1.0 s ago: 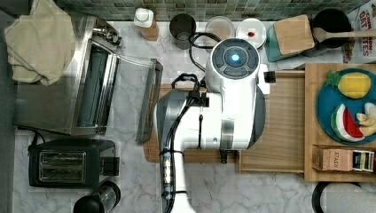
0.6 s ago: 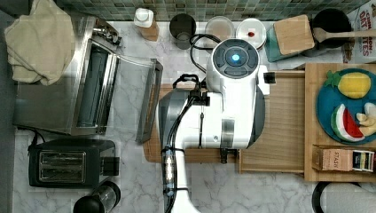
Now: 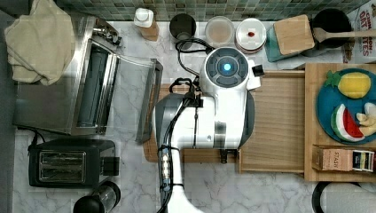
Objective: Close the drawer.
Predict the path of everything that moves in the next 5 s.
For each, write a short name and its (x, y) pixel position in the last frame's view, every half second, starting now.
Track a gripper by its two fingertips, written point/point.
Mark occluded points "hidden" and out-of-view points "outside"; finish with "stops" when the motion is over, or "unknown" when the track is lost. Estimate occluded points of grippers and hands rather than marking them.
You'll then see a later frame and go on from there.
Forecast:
wooden drawer with black handle: (271, 121) (271, 121) (271, 121) (271, 121) (271, 121) (271, 121) (279, 121) (295, 121) (311, 121) (327, 122) (330, 122)
gripper: (218, 95)/(213, 93) (214, 102)/(209, 100) (211, 107)/(206, 106) (214, 104)/(210, 104) (220, 115)/(215, 115) (221, 112)/(216, 112) (232, 112)/(227, 112) (249, 113)/(244, 113) (279, 114)/(274, 114) (289, 114)/(283, 114) (288, 114)/(284, 114)

